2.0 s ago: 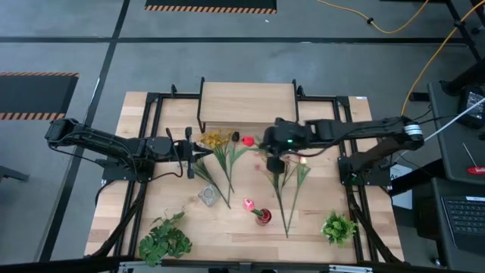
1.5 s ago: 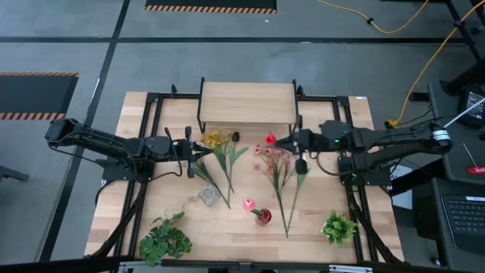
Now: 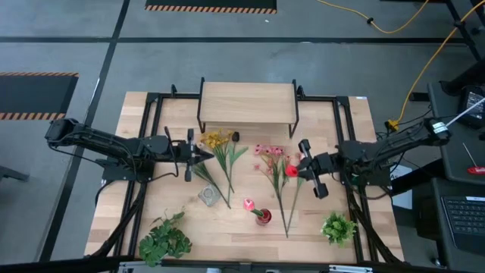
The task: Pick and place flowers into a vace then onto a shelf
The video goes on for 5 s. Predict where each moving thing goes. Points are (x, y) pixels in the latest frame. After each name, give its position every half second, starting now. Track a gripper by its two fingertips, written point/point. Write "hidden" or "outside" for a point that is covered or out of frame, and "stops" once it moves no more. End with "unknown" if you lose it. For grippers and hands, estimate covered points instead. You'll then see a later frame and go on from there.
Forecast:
red tulip: (289, 174) (294, 186) (286, 197) (285, 207) (282, 215) (277, 214) (272, 214) (267, 213) (263, 213) stops
robot's right gripper: (287, 175)/(287, 175) (292, 188)/(292, 188) (284, 198)/(284, 198) (281, 213)/(281, 213) (278, 218)/(278, 218) (270, 219)/(270, 219) (269, 220)/(269, 220) (265, 211)/(265, 211) (261, 213)/(261, 213) stops

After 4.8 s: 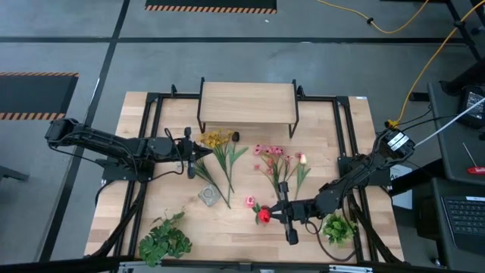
pink tulip: (255, 206) (259, 202) (261, 199) stops
red glass vase: (264, 214) (268, 209) (270, 207) stops
robot's right gripper: (260, 215)/(260, 215) (260, 215)/(260, 214) (260, 215)/(260, 214) (260, 215)/(260, 214) (260, 215)/(260, 214) (260, 215)/(260, 214) (261, 217)/(260, 211) (263, 217)/(262, 209) (271, 221)/(269, 213) (280, 217)/(278, 208) (287, 208)/(285, 200)

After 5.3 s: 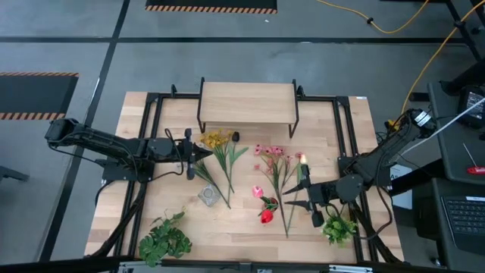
robot's left gripper: (213, 153)/(213, 153) (213, 153)/(213, 153) (202, 156)/(202, 156) (191, 161)/(191, 161) (193, 163)/(193, 164) (199, 160)/(196, 168) (195, 160)/(192, 169) (198, 164)/(194, 173) (197, 166)/(193, 174) (197, 167)/(195, 171) (193, 163)/(192, 163)
robot's right gripper: (284, 202)/(282, 194) (281, 173)/(282, 166) (279, 162)/(281, 156) (275, 153)/(277, 146) stops

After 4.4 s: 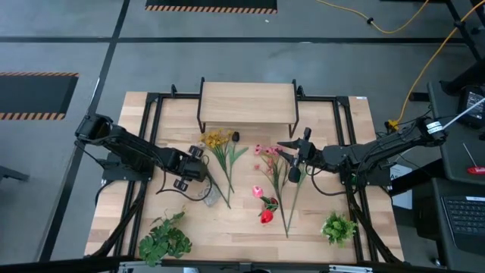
white flower bunch: (202, 171) (199, 164) (197, 158) (196, 151) (201, 140) (207, 133) (216, 128) (228, 124) (240, 121) (246, 118) (249, 115)
robot's left gripper: (197, 166)/(195, 171) (194, 164)/(194, 164) (188, 158)/(188, 158) (184, 146)/(184, 146) (191, 132)/(190, 132) (195, 127)/(195, 127) (208, 120)/(208, 121) (223, 121)/(223, 121) (235, 120)/(235, 120) (248, 117)/(248, 117) (251, 115)/(251, 115)
robot's right gripper: (275, 150)/(277, 144) (275, 150)/(277, 144) (275, 150)/(277, 144) (275, 150)/(277, 144) (275, 150)/(277, 144) (275, 150)/(277, 144) (271, 148)/(272, 142) (270, 141)/(270, 134) (270, 134)/(270, 128) (266, 136)/(266, 130) (258, 141)/(257, 135)

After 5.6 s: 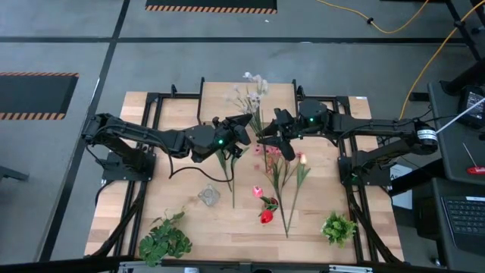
white flower bunch: (254, 111) (253, 111) (257, 108) (263, 104) (271, 106) (292, 130) (302, 155) (301, 175) (295, 182) (290, 185) (283, 190)
robot's left gripper: (251, 115)/(251, 115) (251, 116)/(251, 116) (249, 117)/(247, 118) (237, 117)/(236, 120) (223, 134)/(223, 134) (229, 146)/(229, 147) (230, 154)/(230, 154) stops
robot's right gripper: (257, 142)/(257, 136) (257, 139)/(257, 138) (259, 137)/(259, 137) (267, 125)/(267, 125) (270, 132)/(270, 132) (287, 151)/(287, 151) (295, 179)/(295, 178) (293, 198)/(293, 198) (285, 199)/(285, 199) (281, 201)/(281, 201) (277, 204)/(277, 204)

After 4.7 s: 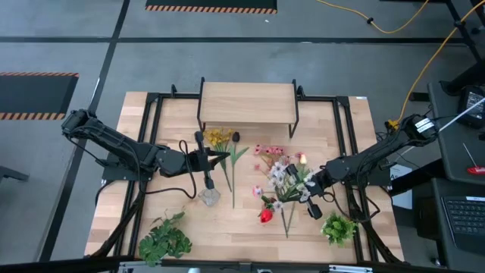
white flower bunch: (287, 187) (280, 192) (278, 191) (277, 189) stops
robot's left gripper: (230, 153)/(230, 154) (230, 153)/(230, 154) (230, 153)/(230, 154) (230, 153)/(230, 154) (230, 153)/(230, 154) (230, 153)/(230, 154) (230, 153)/(230, 154) (230, 154)/(230, 154) (226, 156)/(226, 156) (221, 149)/(221, 149) (219, 143)/(219, 143)
robot's right gripper: (279, 203)/(279, 203) (275, 205)/(275, 205) (274, 207)/(273, 206) (273, 206)/(272, 204) (274, 208)/(270, 200) (277, 207)/(272, 198) (284, 204)/(280, 195) (288, 197)/(284, 188) (288, 191)/(286, 185) (286, 189)/(286, 188) (282, 179)/(282, 179)

